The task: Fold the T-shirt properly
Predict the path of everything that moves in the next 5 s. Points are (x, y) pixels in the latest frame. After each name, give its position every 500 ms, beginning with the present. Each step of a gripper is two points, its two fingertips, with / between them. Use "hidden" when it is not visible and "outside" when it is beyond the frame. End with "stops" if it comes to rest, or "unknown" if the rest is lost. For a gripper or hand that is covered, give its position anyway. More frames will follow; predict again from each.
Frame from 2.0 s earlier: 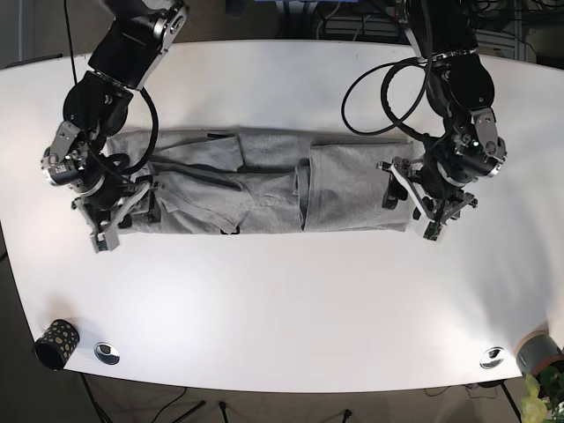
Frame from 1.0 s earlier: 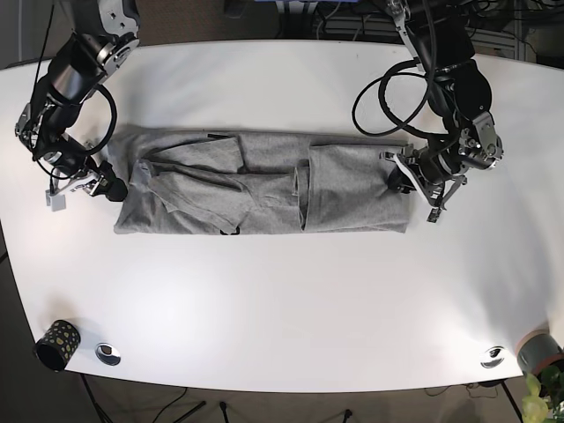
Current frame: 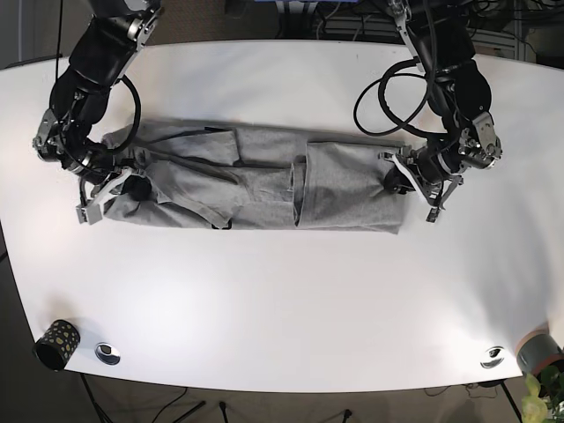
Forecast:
grey T-shirt: (255, 178) (238, 182) (255, 184) (269, 187) (269, 186) stops
robot's left gripper: (397, 190)/(392, 188) (363, 189)/(358, 187) (325, 182)/(320, 178) (323, 181)/(319, 178) (324, 181)/(319, 178) (352, 197)/(347, 193) (419, 205)/(414, 203) (423, 196)/(417, 194) (427, 196)/(421, 195) (427, 216)/(421, 214) (339, 216)/(335, 211)
robot's right gripper: (143, 195)/(141, 195) (141, 199)/(139, 200) (219, 198)/(217, 199) (281, 210)/(277, 211) (302, 207)/(266, 230) (272, 185)/(238, 204) (234, 177)/(201, 192) (233, 179)/(202, 190) (312, 148)/(283, 169) (312, 150)/(282, 173) (241, 204)/(208, 220)

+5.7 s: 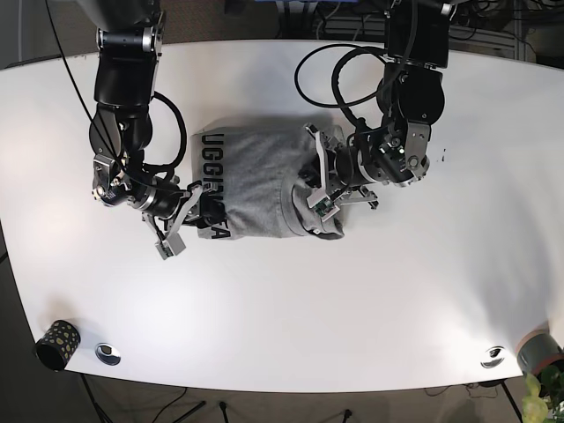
grey T-shirt: (268, 182) (285, 182) (301, 181) (310, 181) (311, 180) (349, 183) (365, 178) (392, 180) (423, 185) (454, 189) (507, 180)
robot's left gripper: (312, 184)/(307, 179) (336, 193)/(332, 189) (371, 242)/(367, 237) (385, 251)/(380, 246) (347, 201)/(342, 197) (388, 256)/(383, 252) (403, 263)/(388, 249) (395, 235)/(367, 224) (372, 196)/(346, 186) (448, 194)/(424, 187) (526, 180)/(504, 175)
robot's right gripper: (218, 217)/(209, 220) (214, 188)/(206, 191) (249, 166)/(241, 172) (230, 191)/(221, 197) (221, 176)/(213, 181) (292, 135)/(284, 141) (319, 133)/(312, 142) (266, 160)/(258, 167) (267, 159)/(258, 165) (274, 161)/(266, 167) (274, 162)/(266, 168)

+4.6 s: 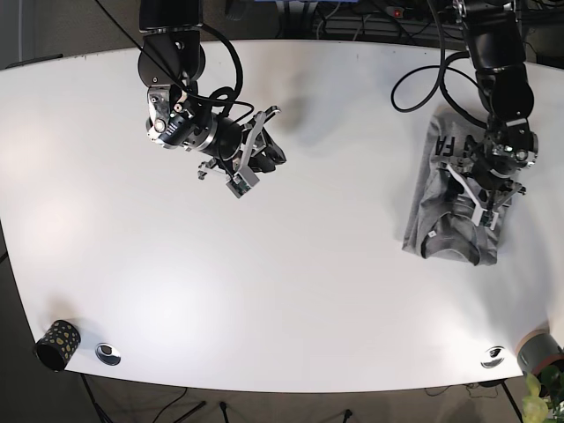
grey T-shirt: (460, 189) (519, 177) (555, 164) (562, 159) stops
robot's left gripper: (471, 194)/(447, 187) (538, 176)/(517, 172) outside/(553, 160) outside outside/(545, 229) (484, 238)/(458, 233) (454, 177)/(425, 172) (440, 98)/(410, 94) (429, 19)/(399, 16) outside outside
robot's right gripper: (276, 162)/(267, 168) (274, 161)/(266, 167) (274, 163)/(265, 170) (269, 167)/(261, 173) (240, 196)/(230, 203) (202, 215)/(192, 220) (184, 173)/(174, 177) (180, 113)/(169, 117) (162, 33)/(152, 36) outside outside

